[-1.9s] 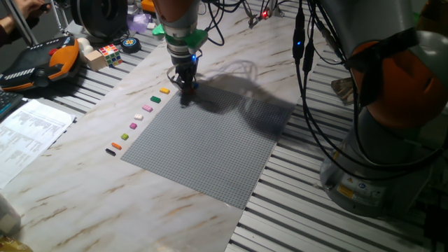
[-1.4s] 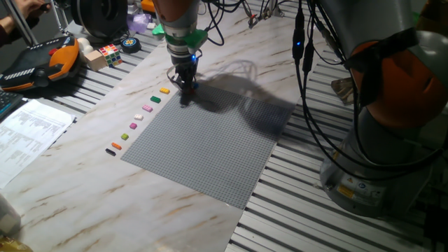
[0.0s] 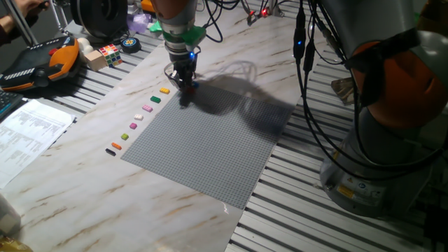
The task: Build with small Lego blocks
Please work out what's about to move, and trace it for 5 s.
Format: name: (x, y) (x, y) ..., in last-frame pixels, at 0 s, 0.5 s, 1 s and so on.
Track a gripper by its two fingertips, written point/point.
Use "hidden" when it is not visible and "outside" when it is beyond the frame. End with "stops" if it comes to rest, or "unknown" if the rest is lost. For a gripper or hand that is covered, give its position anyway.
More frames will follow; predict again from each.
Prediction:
yellow Lego brick: (165, 90) (165, 90) (165, 90) (165, 90) (165, 90) (165, 90) (165, 90) (165, 89) (171, 87) (180, 92) (181, 94)
gripper: (185, 91)/(189, 85) (177, 89)/(182, 84) (169, 91)/(174, 86) (166, 92)/(171, 87) (165, 93)/(169, 89) (165, 94)/(169, 89) (165, 94)/(168, 90) (166, 91)/(168, 89) (173, 89)/(176, 86) (180, 94)/(182, 91) (180, 96)/(183, 93)

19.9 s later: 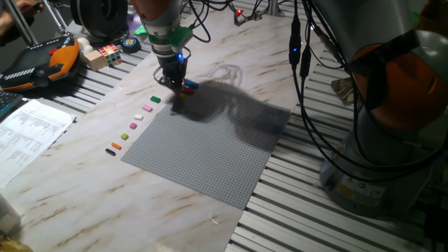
dark green Lego brick: (155, 99) (155, 99) (155, 99) (155, 99) (155, 99) (155, 99) (155, 99) (157, 98) (163, 94) (173, 96) (174, 98)
gripper: (179, 91)/(179, 91) (173, 94)/(173, 94) (166, 95)/(167, 94) (159, 100)/(164, 95) (156, 101)/(161, 96) (155, 102)/(160, 97) (155, 103)/(160, 98) (156, 102)/(159, 99) (163, 95)/(166, 92) (173, 98)/(176, 95) (174, 102)/(177, 99)

